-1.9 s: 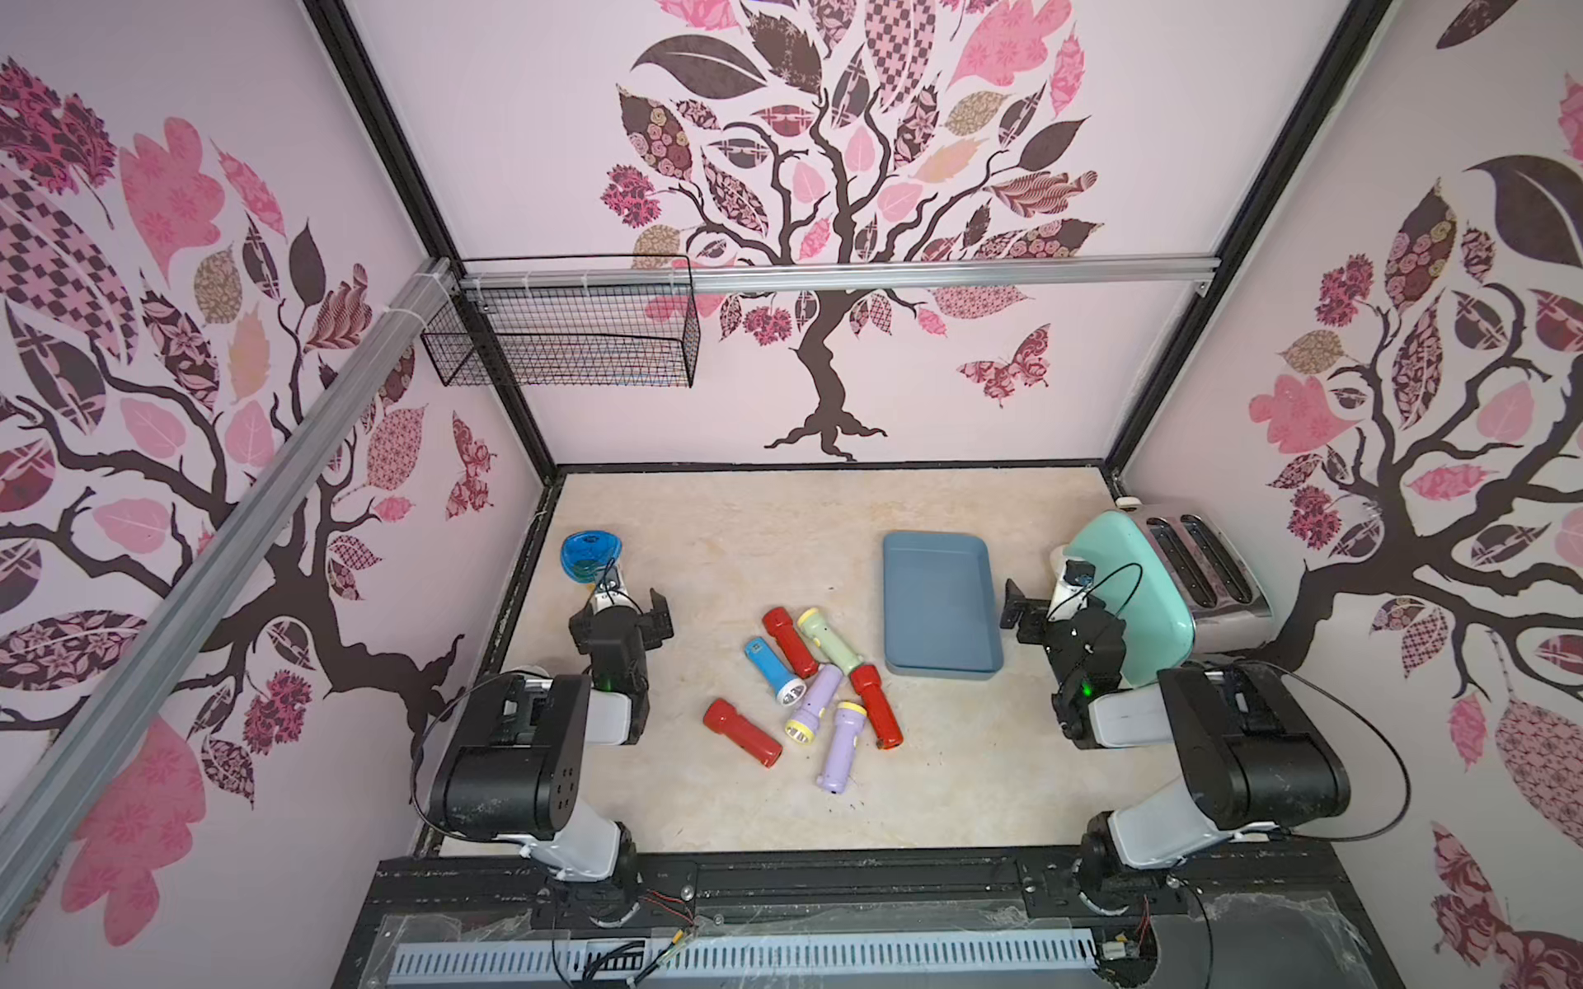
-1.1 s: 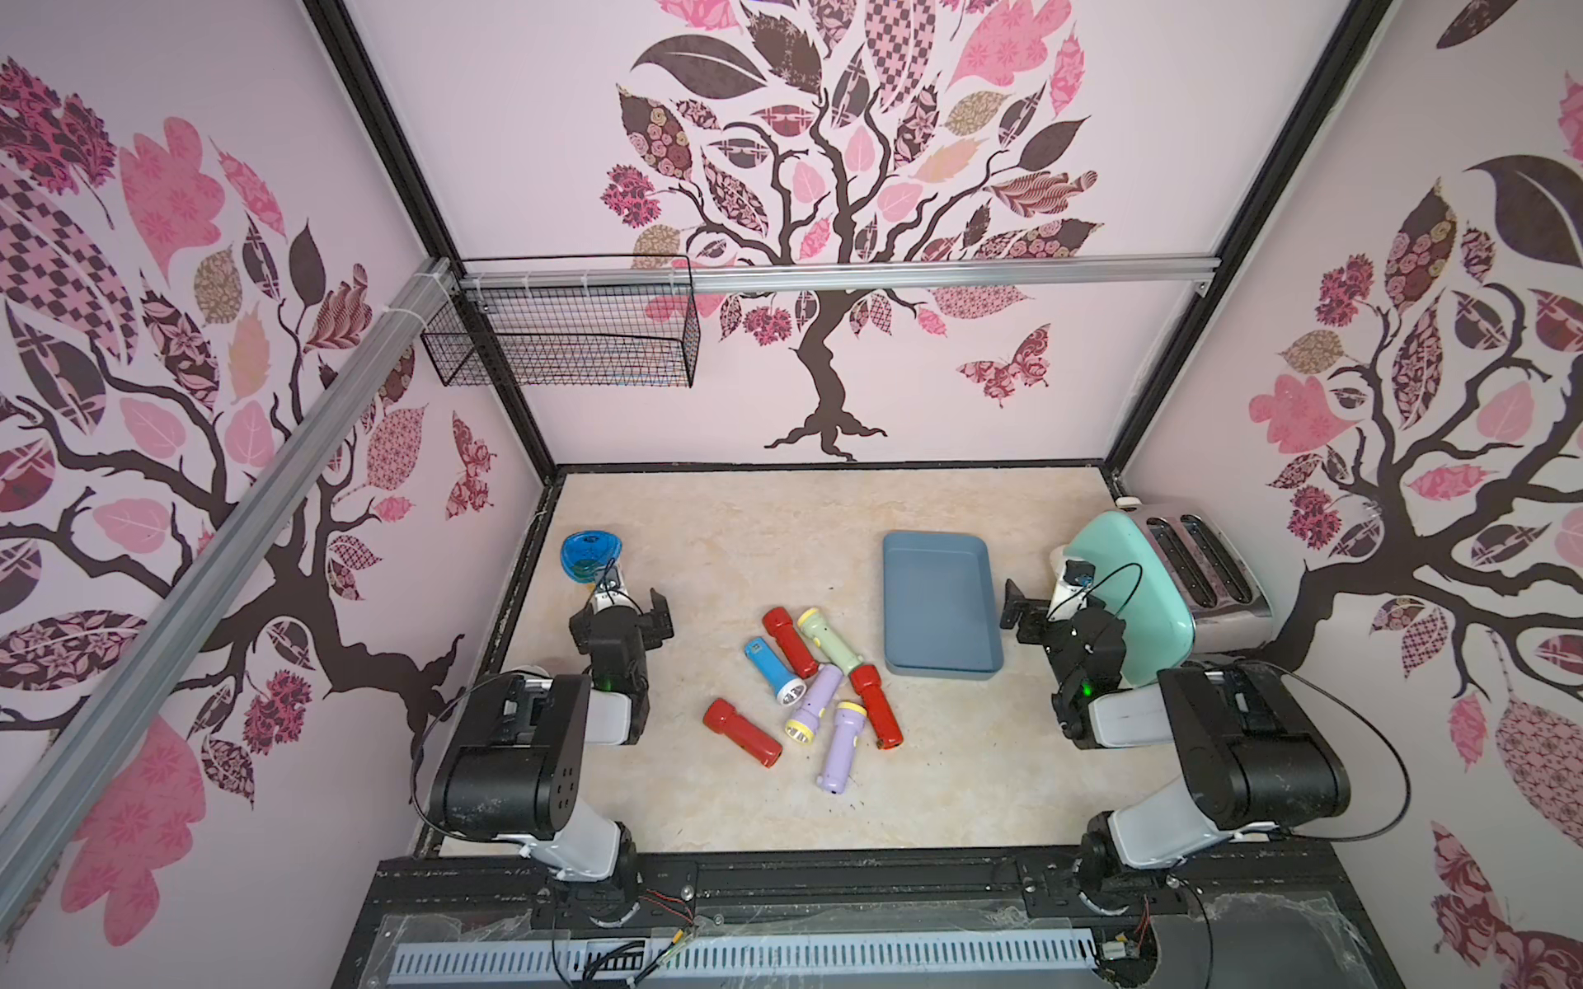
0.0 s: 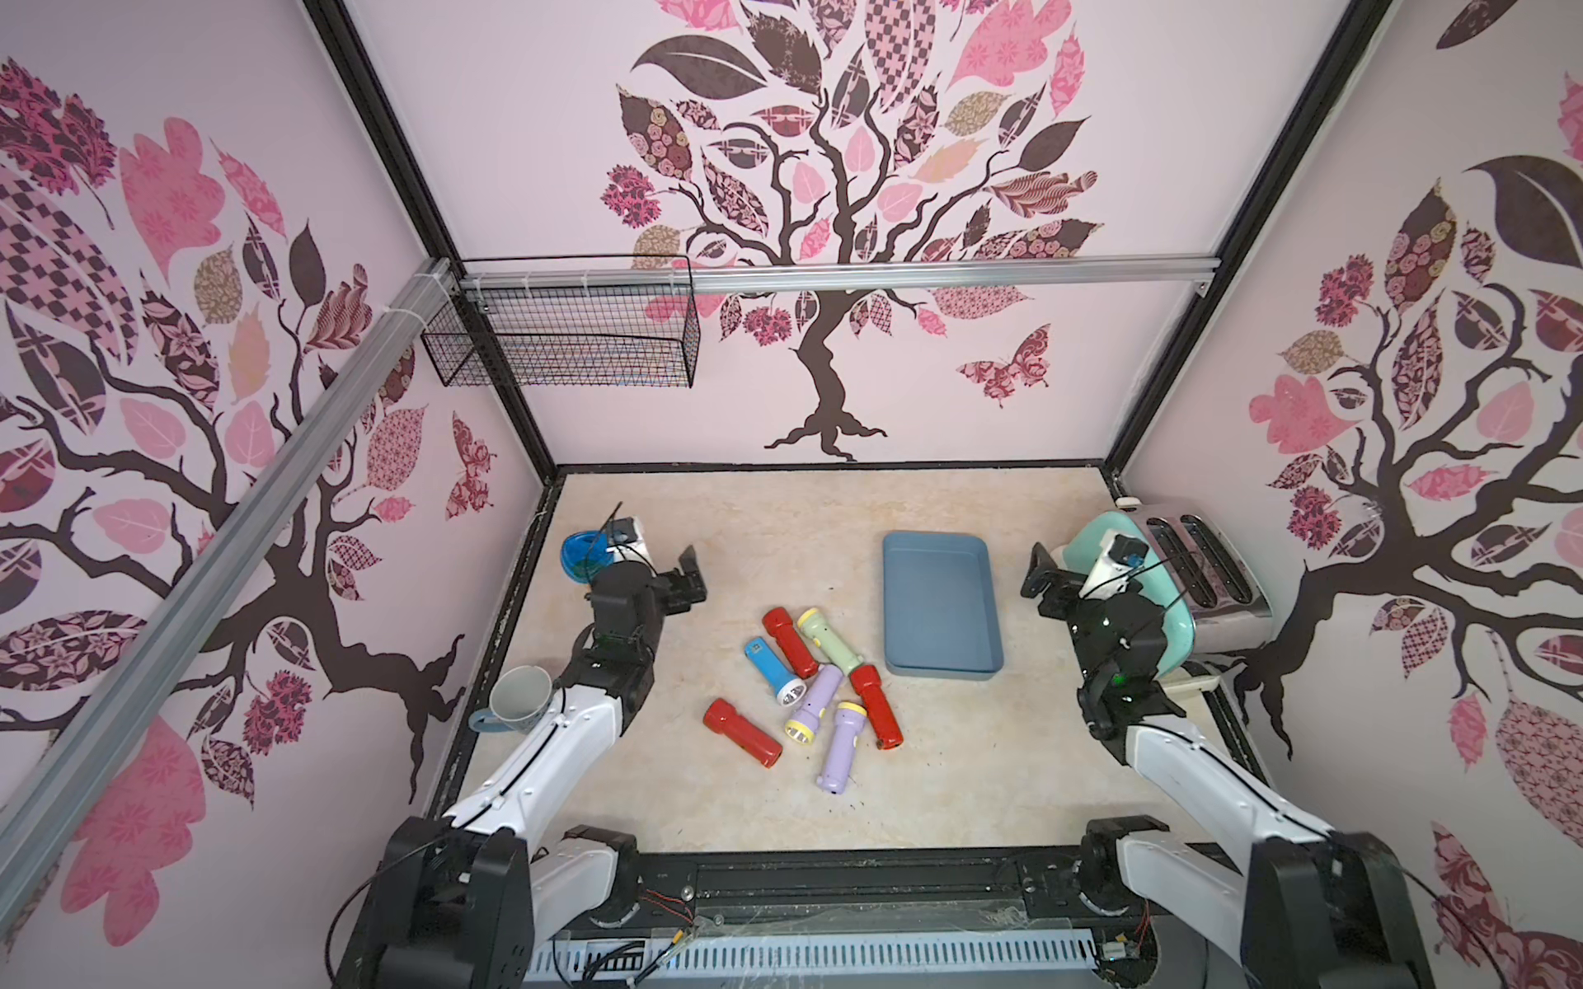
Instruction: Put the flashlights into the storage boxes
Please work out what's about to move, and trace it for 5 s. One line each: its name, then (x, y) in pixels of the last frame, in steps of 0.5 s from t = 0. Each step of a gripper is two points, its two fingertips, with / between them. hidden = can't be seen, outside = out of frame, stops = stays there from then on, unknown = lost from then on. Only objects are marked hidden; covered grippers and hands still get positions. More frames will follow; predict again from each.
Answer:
red flashlight: (876, 705) (876, 705) (876, 705) (876, 703) (879, 699) (883, 697) (884, 696) (891, 685) (907, 646) (906, 579) (887, 564)
robot's left gripper: (630, 561)/(690, 548) (665, 635)/(726, 624) (633, 690)/(691, 665) stops
robot's right gripper: (1035, 547)/(1096, 560) (1004, 610)/(1048, 643) (890, 709)/(923, 705) (873, 714)/(899, 709) (870, 704)/(895, 699) (870, 703)/(895, 695) (873, 698)/(894, 691) (876, 700)/(899, 693) (884, 665)/(906, 660) (899, 559)/(919, 564) (874, 561)/(893, 565)

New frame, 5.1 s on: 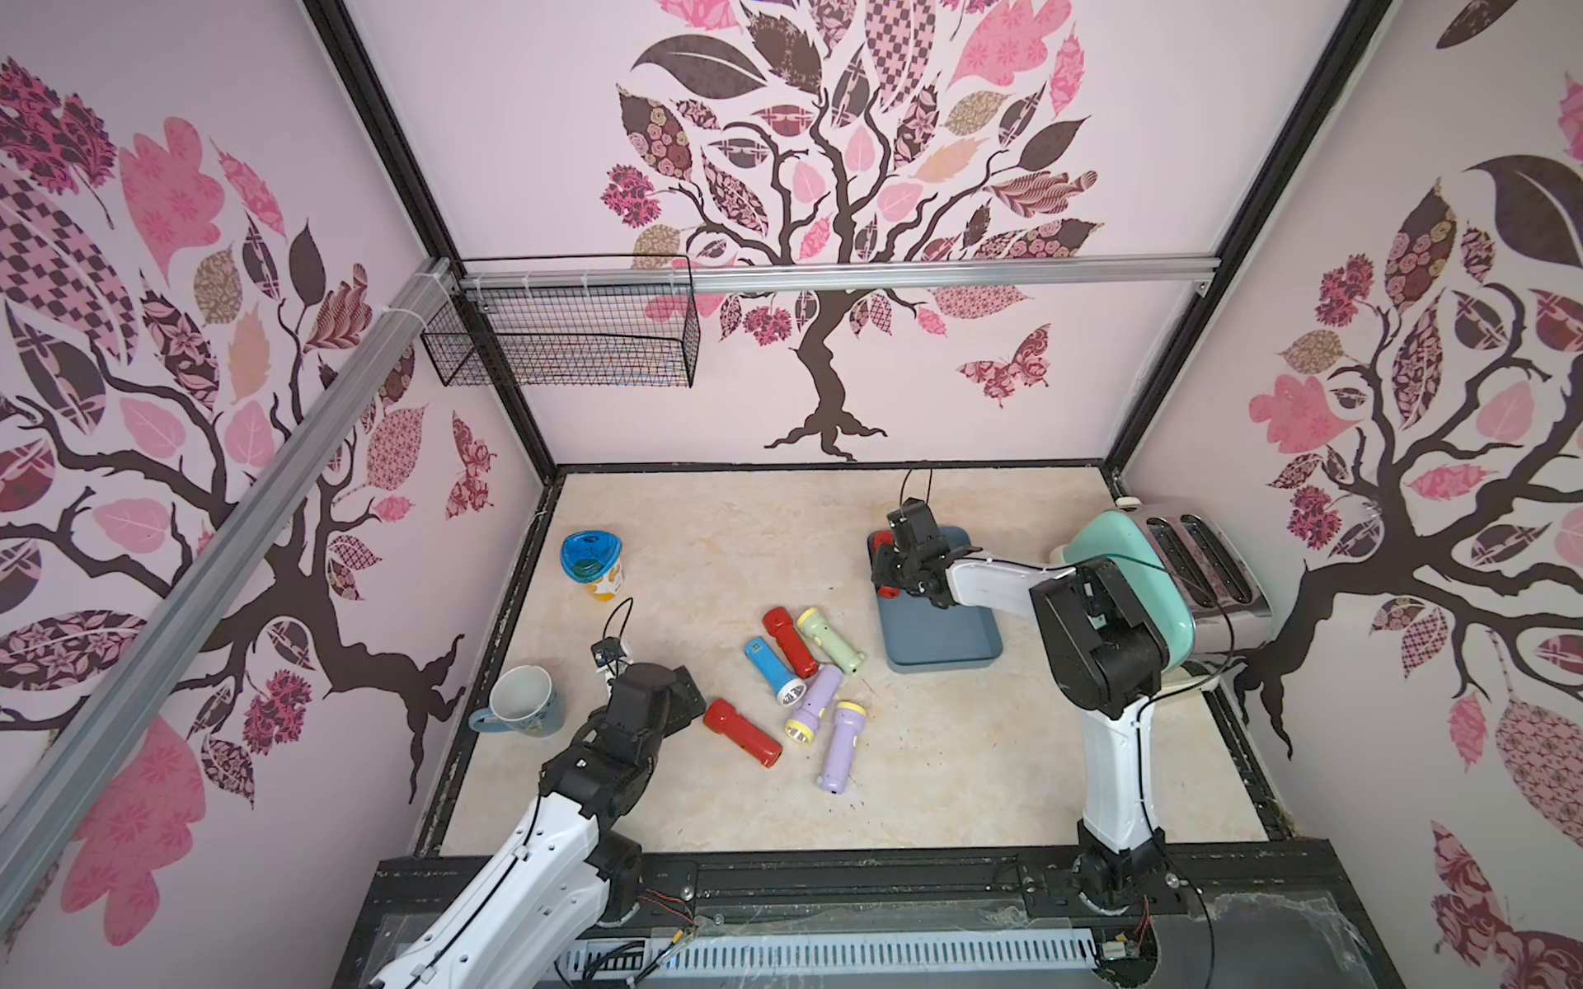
red flashlight: (789, 643) (789, 643) (789, 643) (789, 643) (789, 643) (791, 643) (788, 635) (783, 630) (791, 610) (861, 559) (888, 549)
robot's left gripper: (630, 702)/(687, 673) (631, 702)/(687, 673) (619, 691)/(671, 656) (729, 631)/(760, 618) (776, 636)/(802, 628) (783, 643)/(806, 638) (774, 636)/(800, 630) (773, 633)/(793, 629) (759, 611)/(781, 607) (841, 548)/(862, 547) (871, 537)/(891, 537)
robot's right gripper: (873, 562)/(892, 566) (858, 557)/(890, 560) (879, 588)/(912, 590) (930, 608)/(973, 618) (944, 598)/(989, 611) (943, 595)/(988, 608) (966, 589)/(1016, 612) (927, 599)/(972, 616) (927, 604)/(971, 620) (954, 603)/(1002, 625) (967, 603)/(1015, 628)

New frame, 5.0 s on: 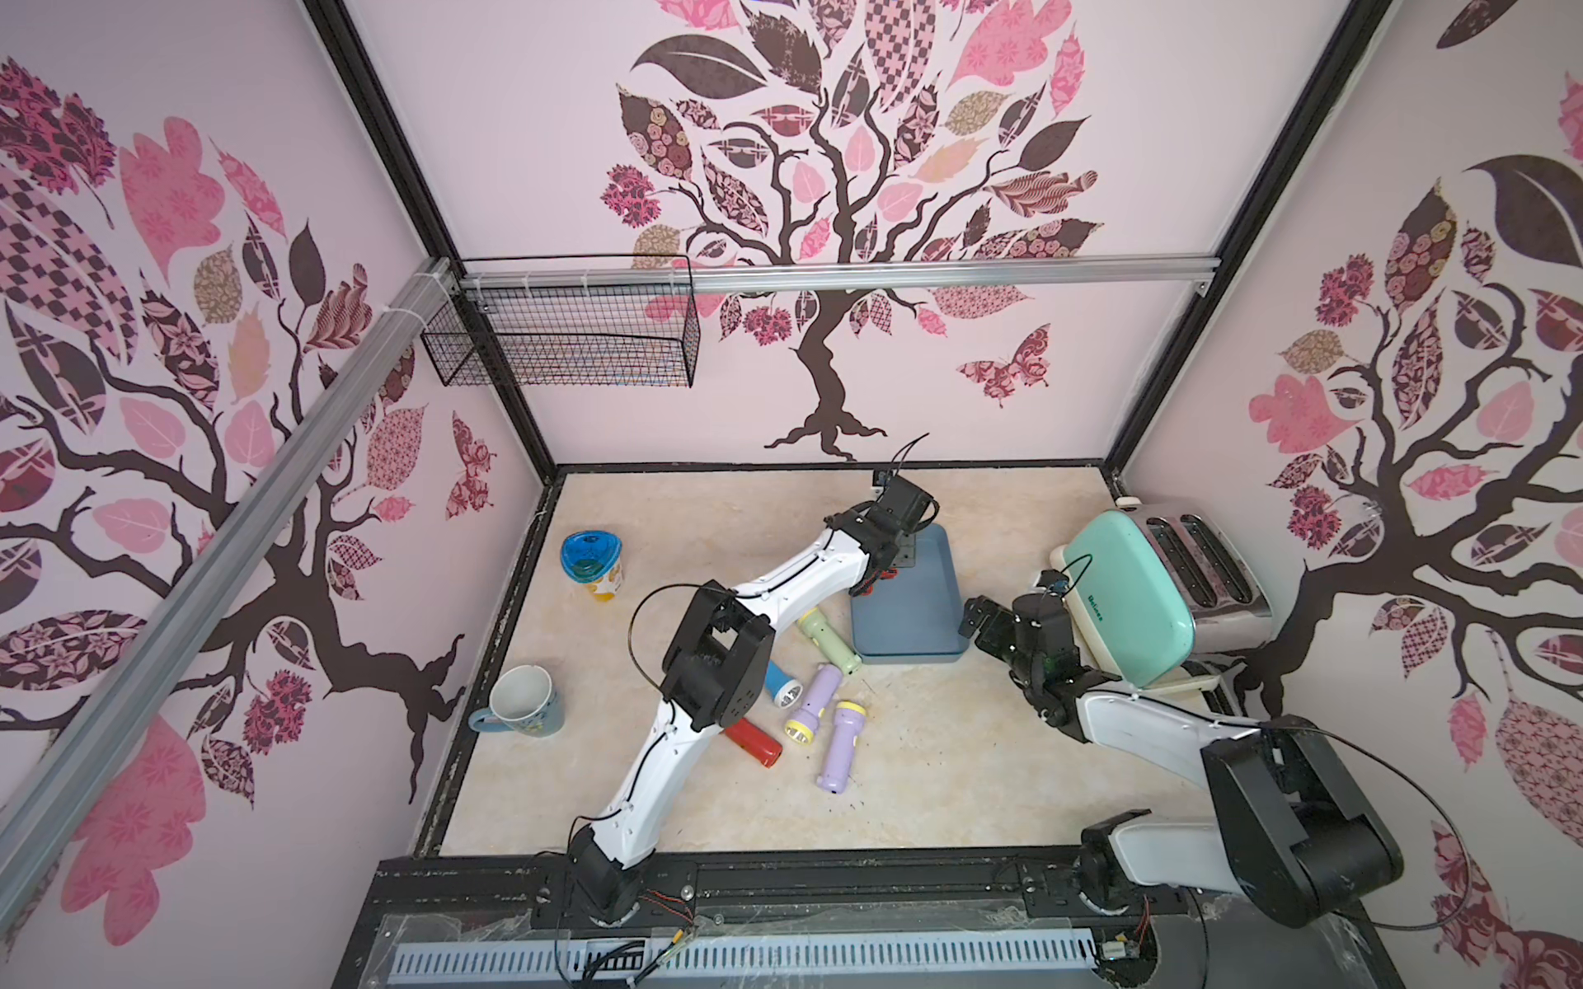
robot's left gripper: (871, 537)/(891, 537) (873, 545)/(892, 544) (866, 544)/(898, 544) (770, 575)/(811, 572) (654, 681)/(717, 662) (639, 684)/(703, 670) (633, 683)/(698, 666) stops
robot's right gripper: (967, 603)/(1015, 628) (968, 603)/(1016, 628) (970, 601)/(1019, 625) (966, 585)/(1015, 607) (895, 538)/(941, 556) (873, 531)/(916, 549) (864, 523)/(902, 548) (863, 519)/(901, 545) (840, 571)/(884, 575) (845, 686)/(888, 692) (833, 716)/(877, 723)

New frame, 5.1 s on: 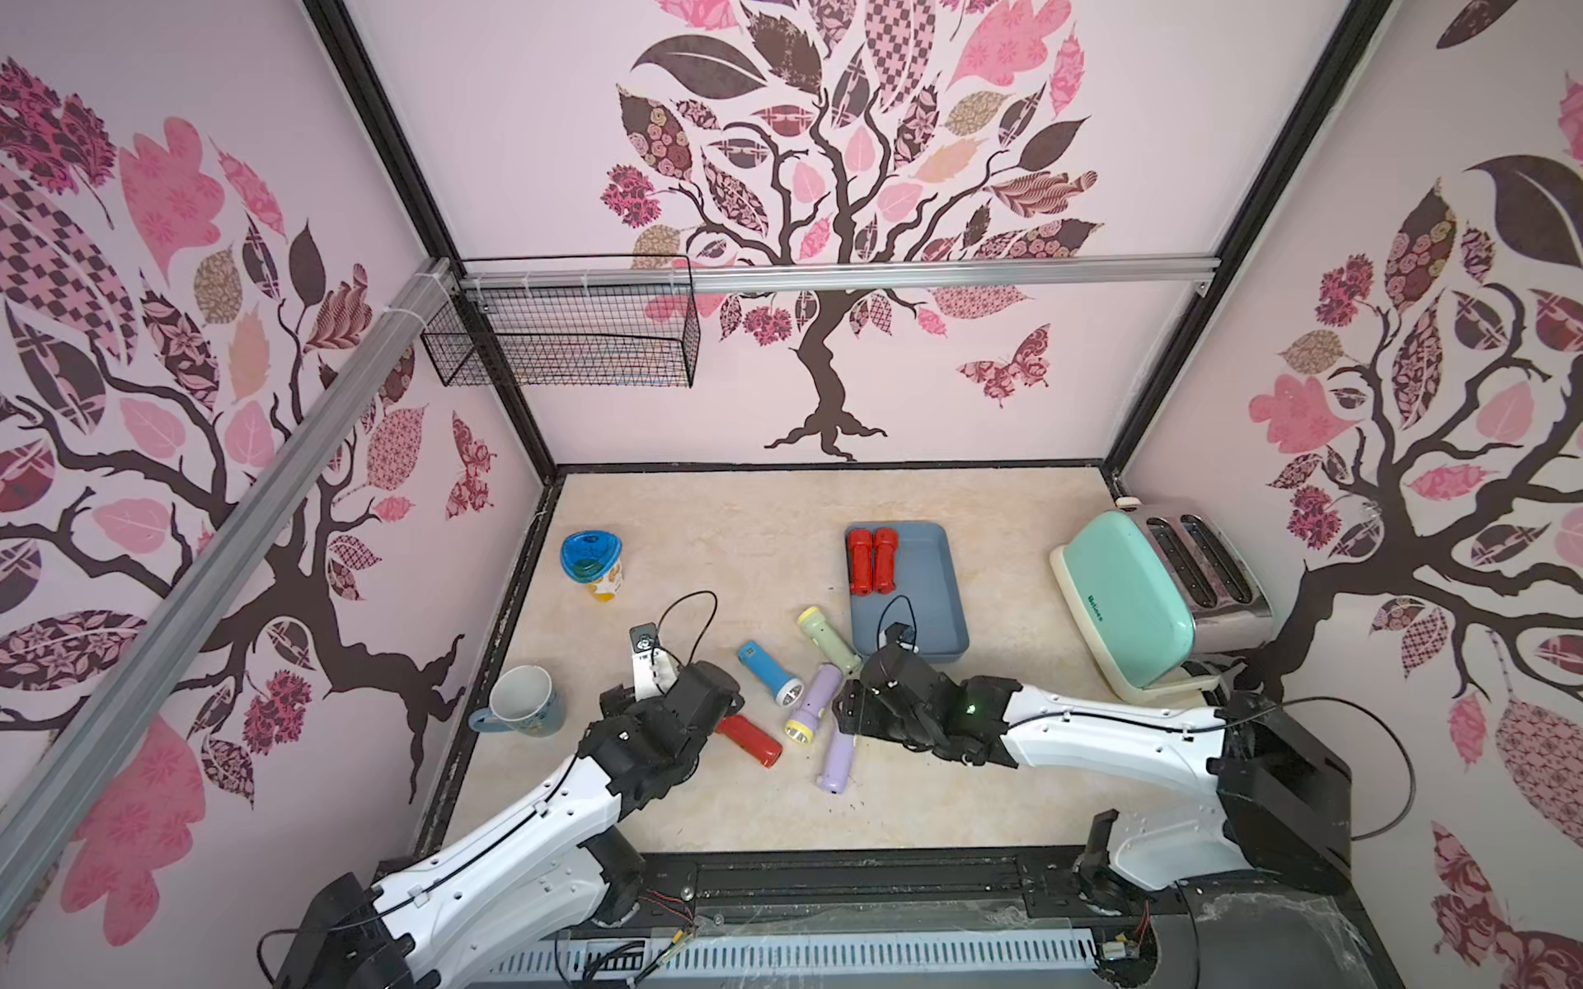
purple flashlight: (814, 702) (814, 702) (810, 700) (804, 697) (804, 698) (811, 694) (833, 644) (908, 580) (927, 566) stops
robot's right gripper: (833, 706)/(876, 714) (795, 689)/(824, 700) (795, 699)/(825, 713) (780, 697)/(807, 708) (782, 697)/(803, 704) (792, 693)/(815, 696) (806, 639)/(829, 640) (894, 577)/(916, 581) (900, 549)/(922, 552) (897, 545)/(924, 550) (886, 597)/(919, 604)

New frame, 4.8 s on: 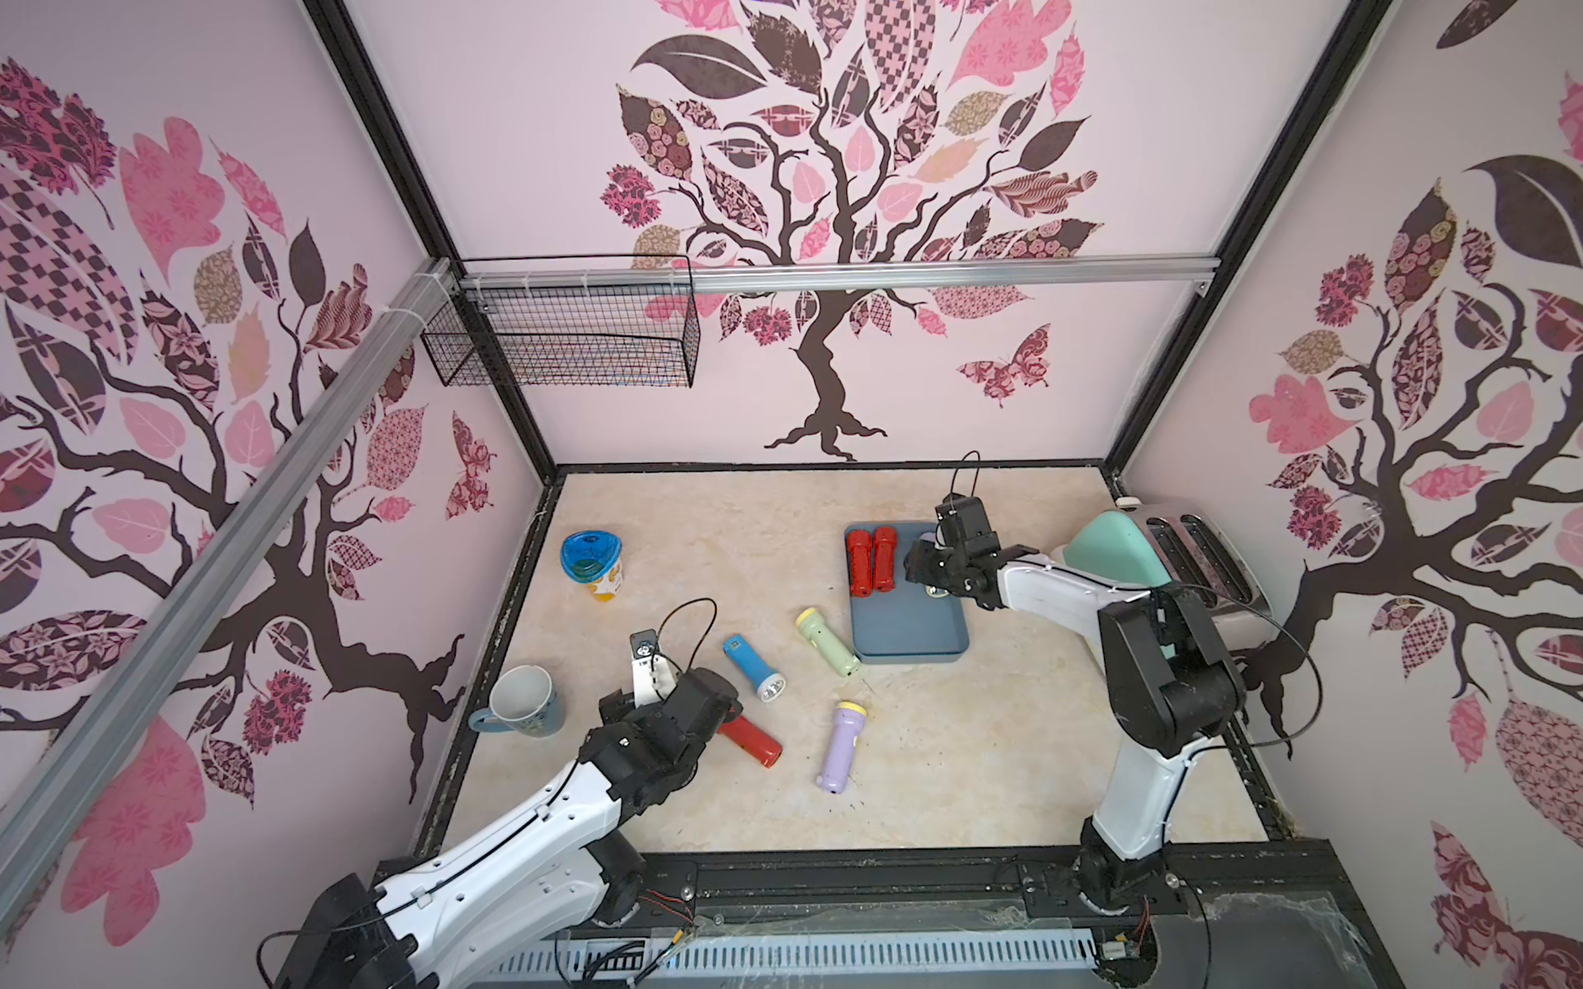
purple flashlight: (843, 747) (843, 747) (843, 747) (843, 747) (843, 747) (845, 743) (860, 720) (907, 621) (911, 561) stops
robot's right gripper: (903, 562)/(929, 568) (862, 656)/(911, 670) (855, 712)/(893, 727) (842, 732)/(875, 745) (827, 732)/(853, 739) (820, 729)/(853, 724) (845, 717)/(870, 712) (891, 612)/(916, 612) (904, 529)/(927, 531) (896, 531)/(918, 532) (896, 551)/(921, 553)

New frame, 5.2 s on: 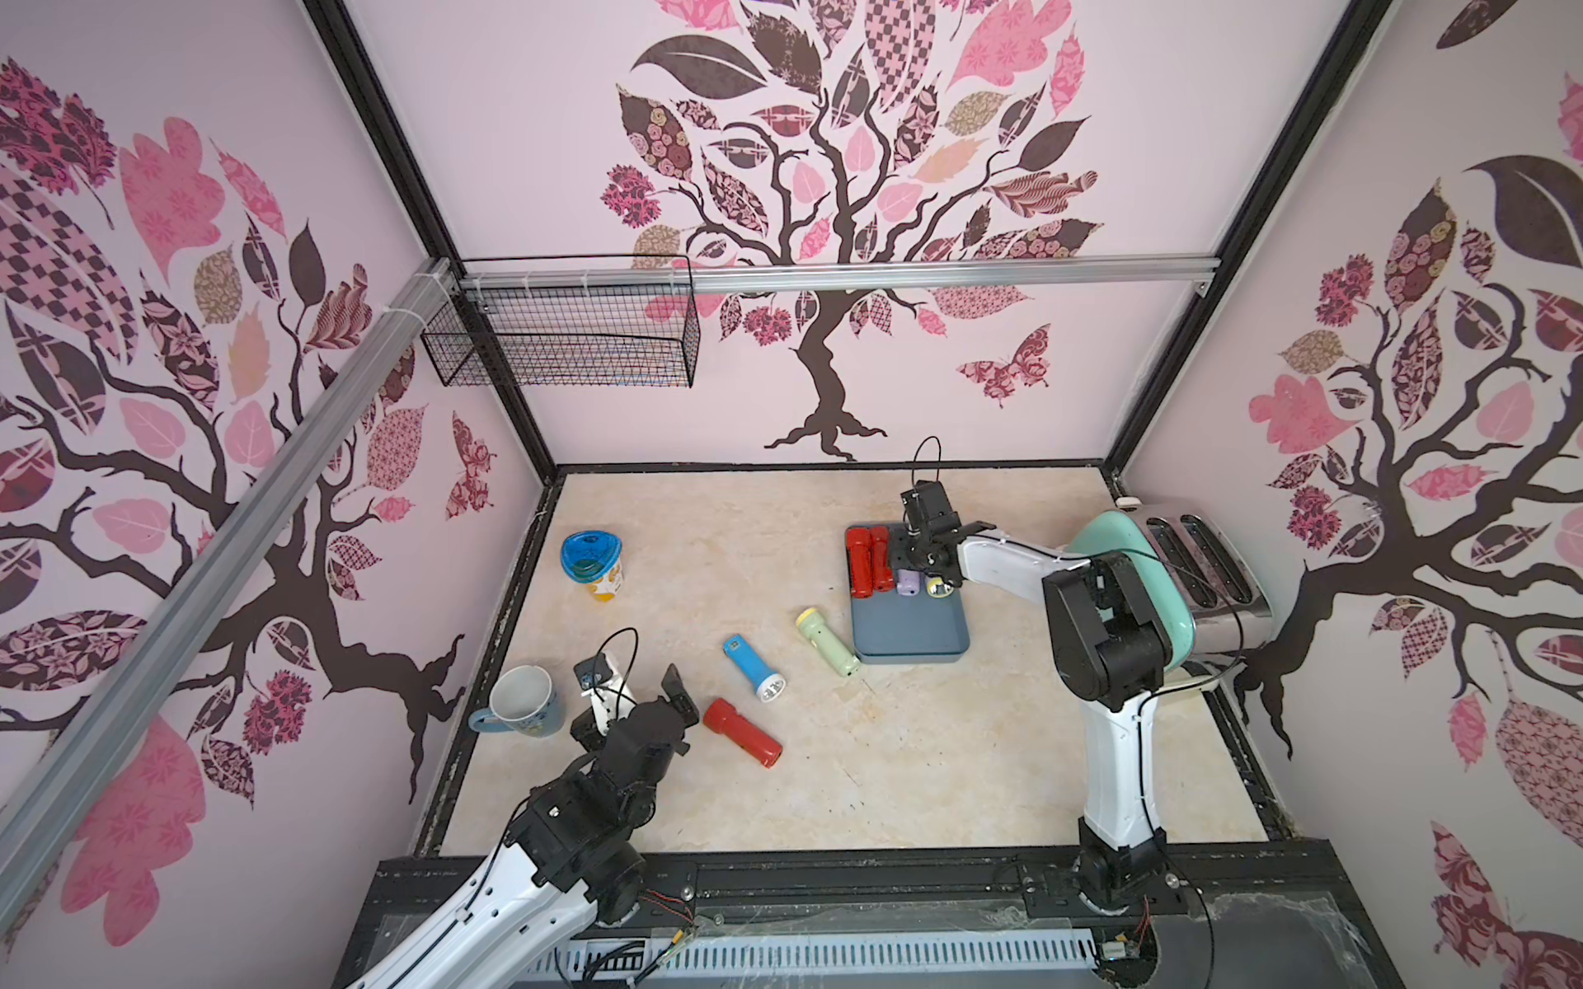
blue flashlight: (752, 665) (752, 665) (752, 665) (752, 665) (756, 662) (781, 641) (853, 613) (922, 608) (930, 624) (929, 633) (923, 635)
robot's left gripper: (612, 695)/(675, 669) (651, 661)/(713, 633) (695, 655)/(739, 638) (723, 664)/(760, 648) (741, 663)/(768, 650) (757, 633)/(777, 625) (860, 586)/(880, 583) (932, 581)/(951, 578) (940, 597)/(959, 595) (933, 602)/(960, 599) (926, 586)/(956, 583)
robot's right gripper: (891, 548)/(922, 551) (899, 523)/(937, 532) (942, 637)/(980, 647) (968, 636)/(1010, 656) (974, 630)/(1018, 652) (971, 627)/(1021, 653) (993, 628)/(1044, 661) (1035, 644)/(1081, 686) stops

